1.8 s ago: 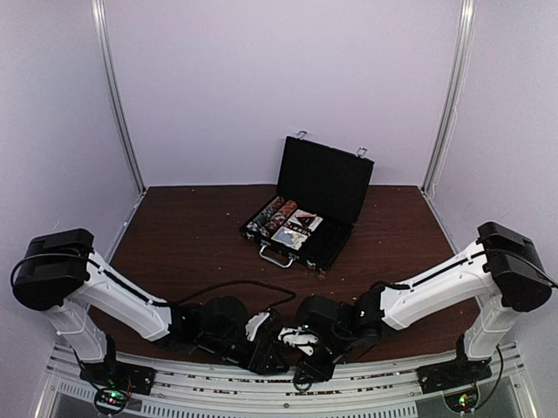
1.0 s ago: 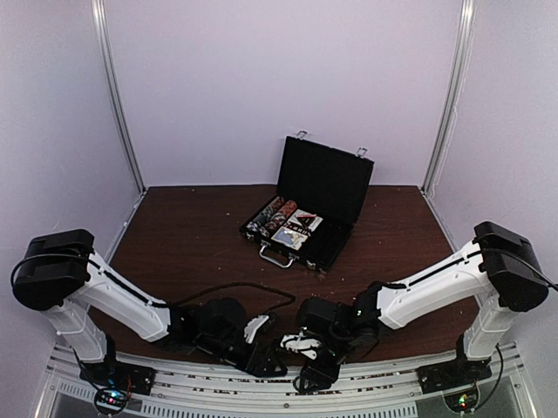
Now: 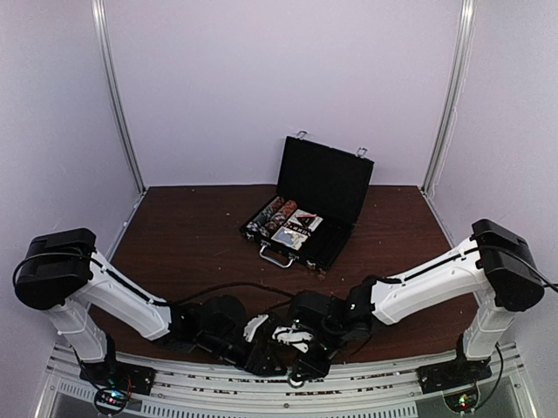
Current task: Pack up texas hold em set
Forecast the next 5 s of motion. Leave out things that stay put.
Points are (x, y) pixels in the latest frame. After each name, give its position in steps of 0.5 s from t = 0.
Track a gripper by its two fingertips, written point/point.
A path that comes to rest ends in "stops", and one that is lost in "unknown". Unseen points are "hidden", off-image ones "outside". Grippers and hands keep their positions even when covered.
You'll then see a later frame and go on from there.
single green poker chip: (296, 381) (291, 382) (293, 349) hidden hidden hidden hidden hidden hidden hidden hidden
robot's left gripper: (274, 367)/(286, 369) (274, 364)/(285, 366) (247, 332)/(261, 331) (212, 296)/(229, 291) (206, 292)/(223, 287) (207, 293)/(224, 288) (208, 287)/(226, 283) (221, 277)/(240, 274) (315, 260)/(338, 260) (290, 272)/(315, 272) (246, 243)/(269, 238)
robot's right gripper: (294, 384)/(296, 378) (290, 384)/(290, 384) (291, 328)/(291, 328) (290, 214)/(290, 214) (276, 207)/(277, 207) (274, 222)/(274, 222) (271, 225)/(277, 218) (284, 207)/(297, 198) (362, 216)/(386, 212) (389, 281)/(421, 285) (383, 294)/(417, 296)

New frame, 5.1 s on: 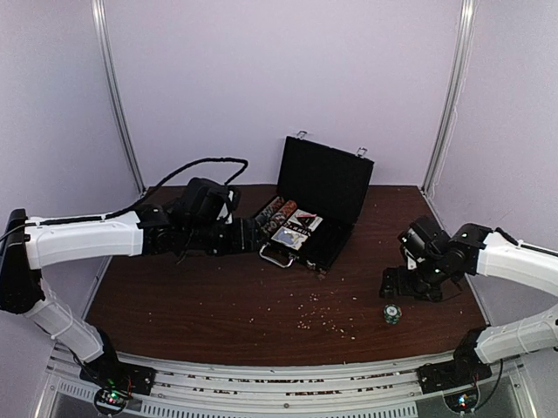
green poker chip stack: (392, 311) (392, 311) (392, 311) (392, 311) (390, 311) (363, 310) (325, 306) (313, 303) stops
green poker chip stack: (392, 315) (392, 315) (392, 315) (392, 315) (390, 316) (363, 314) (326, 309) (314, 305) stops
blue poker chip stack: (391, 319) (391, 319) (391, 319) (391, 319) (390, 319) (363, 316) (326, 311) (314, 308) stops
robot's left gripper: (243, 242)/(267, 238) (239, 248)/(262, 245) (236, 247)/(259, 244) (236, 247)/(258, 244) (236, 247)/(258, 244) (231, 240)/(251, 231) (229, 259)/(246, 248) (258, 277)/(270, 264) (278, 288)/(286, 275) (297, 294)/(304, 279) (303, 298)/(309, 282)
robot's right gripper: (380, 295)/(414, 297) (374, 309)/(407, 308) (382, 316)/(406, 315) (382, 317)/(401, 316) (385, 318)/(399, 317) (355, 317)/(369, 313) (310, 308)/(323, 302) (304, 301)/(316, 294) stops

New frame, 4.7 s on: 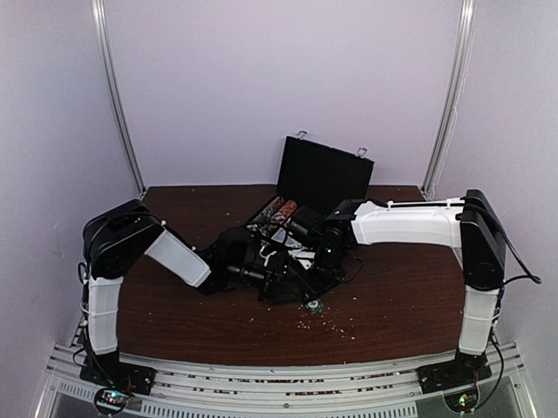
black poker case: (310, 206) (310, 206) (310, 206) (310, 206) (310, 206) (310, 206) (310, 206) (310, 206) (310, 206) (307, 206) (296, 208)
green poker chip stack: (313, 303) (313, 303) (312, 302) (312, 302) (311, 301) (305, 282) (300, 251) (304, 218) (299, 227) (292, 230) (283, 234)
robot's left gripper: (300, 296)/(307, 280) (306, 296)/(311, 283) (311, 295)/(315, 282) (312, 294)/(313, 289) (311, 294)/(313, 289) (310, 296)/(312, 291) (293, 249)/(296, 245) (303, 210)/(306, 210) (297, 223)/(301, 223) (292, 221)/(296, 221) (282, 228)/(286, 229)
robot's right gripper: (304, 302)/(316, 294) (307, 302)/(318, 295) (304, 302)/(315, 295) (304, 302)/(315, 294) (303, 301)/(315, 294) (303, 292)/(323, 277) (332, 244)/(355, 245) (334, 239)/(353, 245) (337, 240)/(352, 243) (337, 245)/(344, 246) (329, 245)/(336, 245)

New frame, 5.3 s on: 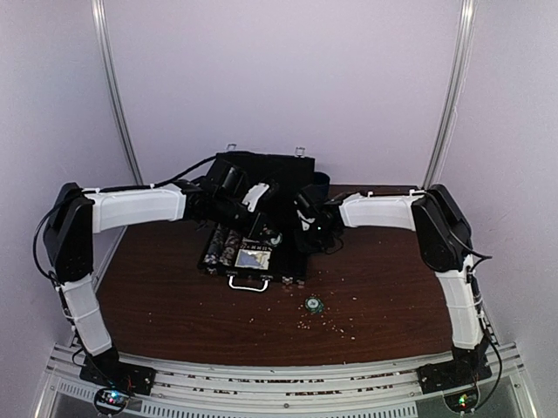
black poker case: (260, 219) (228, 246) (221, 252) (221, 252) (221, 252) (223, 253) (224, 255) stops
green poker chip stack: (274, 239) (256, 254) (253, 275) (256, 290) hidden hidden hidden hidden (262, 307) stops
robot's left gripper: (273, 232)/(277, 234) (254, 250)/(258, 254) (255, 270)/(258, 274) (259, 284)/(262, 288) (262, 289)/(265, 293) (263, 291)/(267, 295) (263, 295)/(270, 302) (262, 301)/(270, 309) (263, 305)/(272, 314) (259, 295)/(274, 308) (234, 258)/(258, 265)
robot's right gripper: (300, 252)/(306, 251) (272, 265)/(278, 262) (272, 254)/(290, 247) (301, 244)/(322, 241) (310, 242)/(331, 240) (315, 244)/(336, 243) (321, 244)/(342, 242) (323, 248)/(345, 246) (323, 248)/(344, 246) (325, 267)/(348, 262) (318, 282)/(343, 278)

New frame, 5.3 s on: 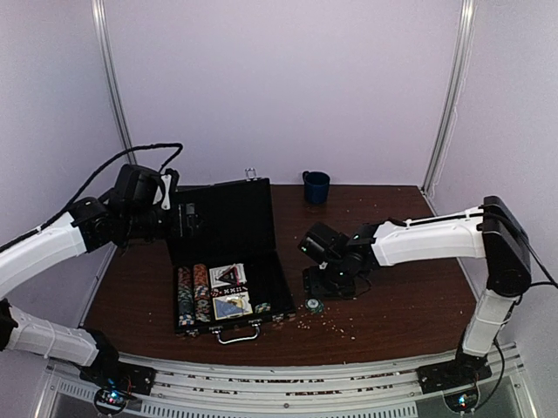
robot's left gripper: (179, 224)/(206, 221) (185, 222)/(211, 227) (192, 226)/(216, 233) (192, 227)/(216, 234) (192, 229)/(216, 236) (199, 234)/(222, 239) (207, 240)/(229, 239) (229, 259)/(241, 253) (242, 277)/(249, 268) (247, 282)/(252, 272) (250, 277)/(251, 276)
robot's right gripper: (306, 293)/(332, 292) (294, 300)/(321, 300) (299, 307)/(326, 308) (305, 309)/(329, 310) (302, 308)/(318, 308) (303, 307)/(317, 306) (302, 304)/(316, 302) (273, 289)/(287, 285) (257, 286)/(271, 281) (245, 280)/(259, 275) (243, 283)/(257, 278)

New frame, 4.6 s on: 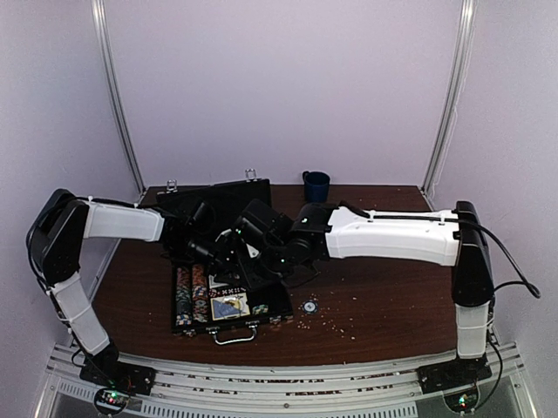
green poker chip stack: hidden hidden hidden hidden (255, 292) (257, 302) (258, 307) stops
blue poker chip stack: (310, 307) (310, 307) (310, 307) (310, 307) (310, 307) (310, 307) (310, 307) (310, 307) (310, 307) (310, 307) (306, 320)
robot's left gripper: (248, 281)/(252, 271) (250, 277)/(251, 276) (253, 262)/(253, 262) (250, 273)/(251, 274) (257, 291)/(258, 292) (258, 300)/(260, 304) (261, 304)/(263, 309) (260, 300)/(265, 310) (245, 255)/(257, 269) (235, 252)/(250, 265) (234, 254)/(249, 267)
robot's right gripper: (243, 281)/(257, 276) (243, 283)/(257, 278) (256, 285)/(282, 276) (286, 275)/(314, 273) (298, 262)/(325, 265) (298, 265)/(324, 268) (297, 265)/(323, 269) (296, 270)/(322, 272) (298, 290)/(315, 289) (302, 300)/(315, 299) (300, 312)/(310, 310)

